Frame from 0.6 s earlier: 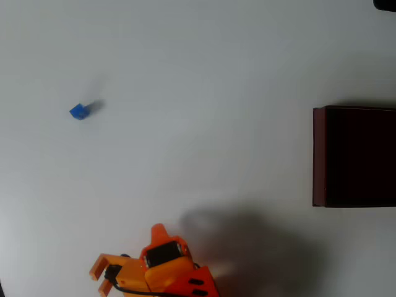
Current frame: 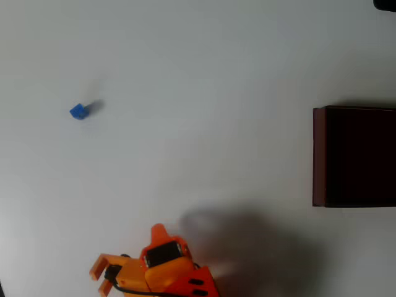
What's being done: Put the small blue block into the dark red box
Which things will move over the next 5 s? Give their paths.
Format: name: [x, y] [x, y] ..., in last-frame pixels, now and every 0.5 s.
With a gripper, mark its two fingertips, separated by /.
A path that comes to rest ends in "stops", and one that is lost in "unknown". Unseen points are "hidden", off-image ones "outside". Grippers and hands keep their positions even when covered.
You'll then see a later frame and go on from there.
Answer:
gripper: [160, 234]/[160, 234] [147, 227]/[146, 225] [95, 195]/[87, 179] [62, 151]/[51, 123] [65, 141]/[54, 109] [67, 139]/[55, 110] [68, 129]/[54, 102] [78, 129]/[64, 102] [87, 125]/[75, 99] [91, 126]/[79, 102] [90, 128]/[84, 115]

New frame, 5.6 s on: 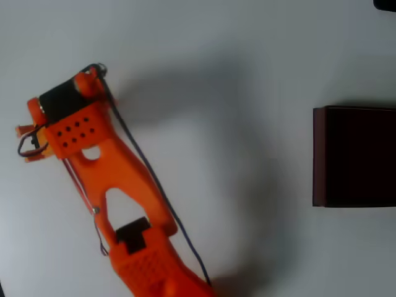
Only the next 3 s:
gripper: [104, 128]/[103, 123] [255, 155]/[258, 150] [353, 191]/[357, 188] [373, 191]/[392, 182] [294, 194]/[296, 192] [179, 216]/[179, 216] [150, 240]/[150, 240]

